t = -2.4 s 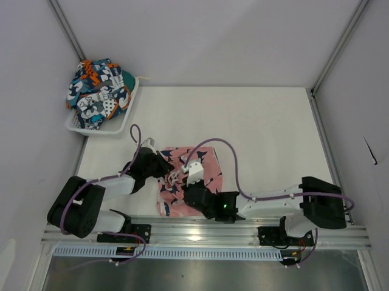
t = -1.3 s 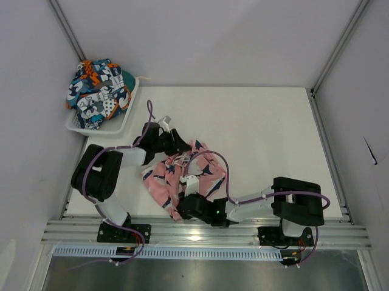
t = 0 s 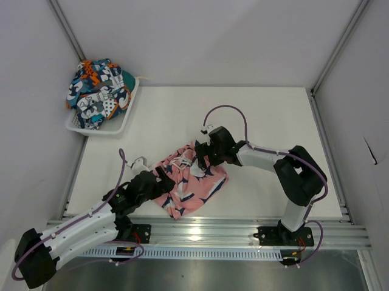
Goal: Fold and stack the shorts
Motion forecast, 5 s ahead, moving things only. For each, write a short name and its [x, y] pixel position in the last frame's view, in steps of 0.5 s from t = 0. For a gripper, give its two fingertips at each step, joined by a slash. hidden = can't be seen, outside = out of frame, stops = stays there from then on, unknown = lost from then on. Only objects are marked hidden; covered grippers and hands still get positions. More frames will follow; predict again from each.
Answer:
pink shark-print shorts: [189, 179] [189, 179] [190, 179] [193, 176] [198, 173] [203, 170] [206, 167] [227, 155] [240, 150] stops
robot's left gripper: [157, 190]/[173, 182] [149, 198]/[167, 190] [154, 194]/[172, 185] [162, 183]/[169, 180] [182, 164]/[182, 164] [182, 164]/[182, 164] [185, 163]/[185, 163] [206, 148]/[206, 148] [211, 144]/[226, 140] [214, 152]/[228, 150] [223, 171]/[237, 169]
robot's right gripper: [199, 165]/[216, 159] [200, 163]/[217, 157] [200, 163]/[214, 157] [207, 163]/[207, 163] [221, 176]/[221, 176] [229, 172]/[229, 172] [232, 167]/[232, 167] [250, 154]/[250, 154] [264, 137]/[279, 147] [260, 154]/[260, 154] [257, 167]/[257, 167]

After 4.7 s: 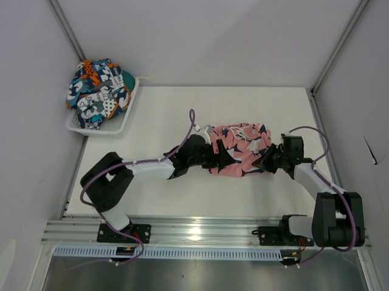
pink shark-print shorts: [241, 150] [241, 149] [242, 148] [241, 149] [241, 149] [241, 149] [244, 143] [255, 134] [266, 129] [277, 127] [277, 115]
robot's left gripper: [220, 163]/[235, 161] [223, 170]/[237, 168] [224, 167]/[236, 163] [218, 165]/[232, 161] [190, 162]/[204, 157] [166, 166]/[183, 163] [156, 170]/[175, 168] stops
robot's right gripper: [253, 163]/[253, 163] [258, 167]/[258, 167] [271, 164]/[271, 164] [258, 152]/[269, 163] [238, 170]/[249, 185] [239, 164]/[242, 176] [247, 165]/[247, 165] [261, 153]/[261, 153] [276, 136]/[276, 136] [295, 149]/[295, 149] [280, 133]/[280, 133]

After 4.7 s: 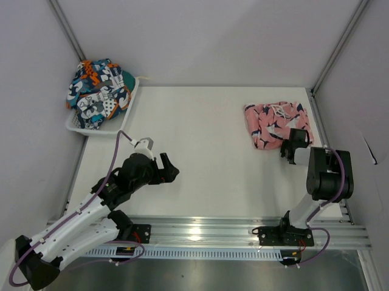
pink shark-print shorts: [278, 125] [277, 107] stops
blue and orange patterned shorts: [99, 93] [99, 93] [99, 93] [99, 93] [99, 93] [99, 93] [99, 93] [100, 92] [117, 99] [150, 134] [149, 177]
robot's left gripper: [159, 172]/[177, 170] [156, 171]/[175, 169] [152, 166]/[172, 164] [135, 146]/[155, 139] [104, 128]/[115, 111] [92, 119]/[98, 99] [92, 110]/[96, 92] [97, 98]/[97, 98] [109, 64]/[109, 64] [113, 69]/[113, 69] [174, 141]/[174, 141]
robot's right gripper: [284, 145]/[284, 145] [283, 124]/[283, 125] [297, 105]/[296, 123] [262, 133]/[273, 147] [233, 141]/[250, 146] [234, 140]/[250, 146] [236, 139]/[251, 147] [236, 140]/[251, 148] [235, 139]/[249, 147] stops

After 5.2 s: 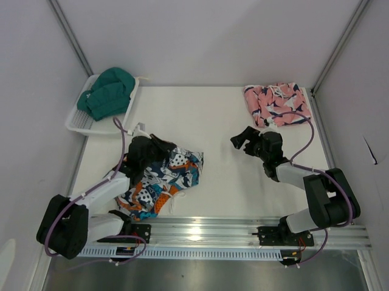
blue and orange patterned shorts: [155, 179] [157, 167] [157, 168] [156, 168] [161, 162] [179, 166] [184, 167] stops
robot's left gripper: [174, 145]/[175, 145] [164, 122]/[165, 122] [162, 124]/[162, 124] [160, 124]/[160, 123] [156, 123]/[157, 123] [163, 139]/[175, 129] [170, 143]/[185, 141] [177, 167]/[187, 165] [189, 162]/[197, 160] [194, 159]/[198, 158] [187, 127]/[187, 127]
robot's right gripper: [232, 138]/[245, 144] [204, 153]/[213, 153] [194, 158]/[201, 156] [189, 162]/[197, 160] [200, 156]/[200, 156] [225, 172]/[225, 172] [230, 176]/[230, 176] [230, 178]/[230, 178] [230, 178]/[230, 178] [230, 179]/[230, 179] [232, 181]/[232, 181]

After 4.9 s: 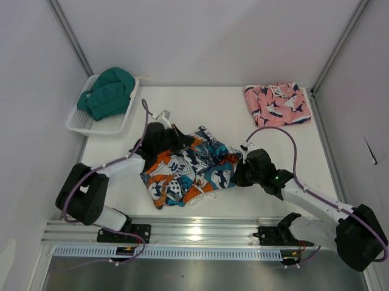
blue and orange patterned shorts: [186, 168] [184, 161] [184, 148] [187, 139] [185, 153] [180, 144] [175, 151] [171, 173] [188, 186] [198, 178] [200, 159]
robot's left gripper: [193, 140]/[193, 140] [156, 102]/[156, 102] [139, 93]/[139, 93] [111, 93]/[111, 93] [93, 105]/[93, 105] [104, 85]/[104, 85] [67, 132]/[67, 132] [79, 89]/[79, 89] [134, 131]/[134, 131] [145, 133]/[145, 133] [147, 111]/[153, 102]
robot's right gripper: [232, 180]/[232, 180] [239, 179]/[239, 179] [245, 152]/[245, 152] [261, 131]/[261, 131] [274, 131]/[274, 131] [241, 109]/[241, 109] [280, 133]/[280, 133] [268, 114]/[268, 114] [243, 146]/[243, 146] [237, 142]/[237, 142] [237, 109]/[240, 110]

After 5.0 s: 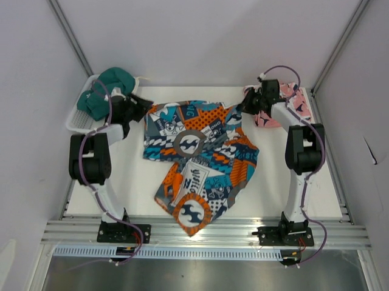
robot's left gripper: [147, 111]/[153, 102] [149, 112]/[161, 101] [166, 159]/[182, 154] [163, 173]/[180, 170] [165, 189]/[181, 188] [169, 199]/[184, 195] [167, 189]/[178, 186] [174, 182]/[182, 177] [175, 192]/[185, 186] [172, 188]/[179, 184] [175, 183]/[178, 182]
robot's right gripper: [237, 109]/[240, 110] [248, 116]/[260, 123] [257, 144]/[265, 149] [255, 145]/[257, 146] stops

